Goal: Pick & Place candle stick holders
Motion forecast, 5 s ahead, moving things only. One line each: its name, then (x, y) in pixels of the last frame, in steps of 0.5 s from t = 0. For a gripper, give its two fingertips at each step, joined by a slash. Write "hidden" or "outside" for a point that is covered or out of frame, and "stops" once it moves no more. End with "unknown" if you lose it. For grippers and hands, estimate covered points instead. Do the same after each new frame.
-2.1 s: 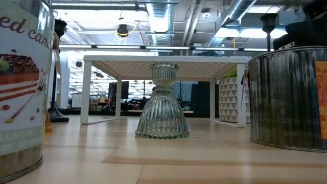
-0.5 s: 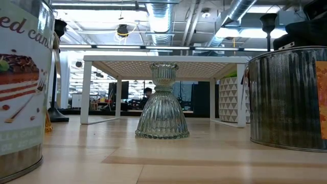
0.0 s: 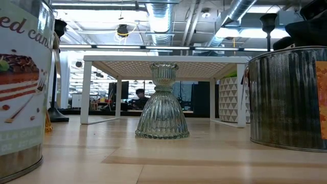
robot's left gripper: outside outside outside (48, 28)/(48, 28) (27, 8)/(26, 8) stops
robot's right gripper: (286, 29)/(286, 29) (287, 29)/(287, 29) (287, 29)/(287, 29) (287, 29)/(287, 29) (287, 29)/(287, 29) (275, 32)/(275, 32) (275, 59)/(275, 59) (275, 61)/(275, 61) (276, 58)/(273, 61) (277, 51)/(266, 61) (264, 53)/(258, 59)

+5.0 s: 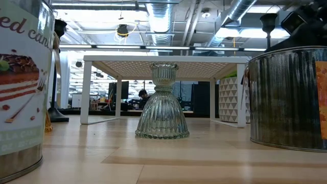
black metal candlestick holder: (269, 68) (270, 68) (269, 55) (254, 34) (240, 13) (217, 2) (198, 14) (200, 32) (203, 33) (206, 34) (208, 33)
robot's right gripper: (264, 53)/(258, 59) (259, 53)/(259, 53) (256, 39)/(256, 39) (257, 5)/(257, 5) outside outside outside (192, 24)/(192, 24) (194, 31)/(195, 31) (196, 33)/(196, 35) (208, 20)/(209, 27)

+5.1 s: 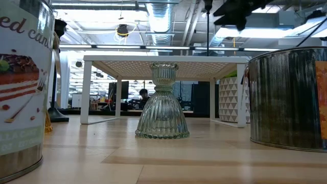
robot's left gripper: (28, 10)/(27, 10) (28, 10)/(27, 10) (28, 10)/(27, 10) outside outside outside outside outside outside outside (49, 15)/(49, 15)
robot's right gripper: (213, 16)/(214, 23) (242, 14)/(241, 23) (244, 18)/(241, 25) outside/(247, 3) (246, 10)/(243, 14) (243, 18)/(240, 22) (242, 16)/(238, 20) (240, 13)/(237, 16) (239, 12)/(236, 16) stops

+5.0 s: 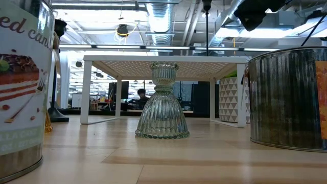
black metal candlestick holder: (56, 71) (56, 71) (56, 71) (56, 71) (57, 71) (58, 72) (60, 72) (63, 72) (64, 72) (60, 69) (81, 46)
robot's left gripper: (49, 15)/(49, 15) (44, 28)/(43, 28) (45, 39)/(45, 38) (48, 43)/(47, 42) (59, 57)/(54, 53) (61, 60)/(56, 55) (68, 57)/(64, 52) (70, 56)/(68, 53) (72, 57)/(71, 56) (66, 56)/(65, 56) (84, 27)/(84, 27)

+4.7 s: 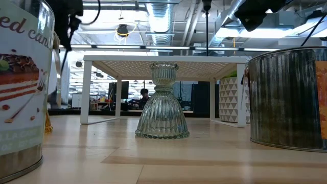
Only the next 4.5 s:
black metal candlestick holder: (63, 62) (93, 36) (120, 18) (135, 29) (135, 32) stops
robot's left gripper: (70, 47)/(70, 47) (92, 15)/(92, 15) (121, 8)/(121, 8) (136, 12)/(136, 11) (134, 16)/(134, 15) (131, 24)/(131, 23) (131, 19)/(131, 18) (133, 22)/(133, 22) (133, 24)/(133, 23) (132, 26)/(134, 24)
robot's right gripper: (239, 10)/(235, 15) (240, 13)/(237, 17) (241, 14)/(237, 18) (242, 17)/(239, 20) stops

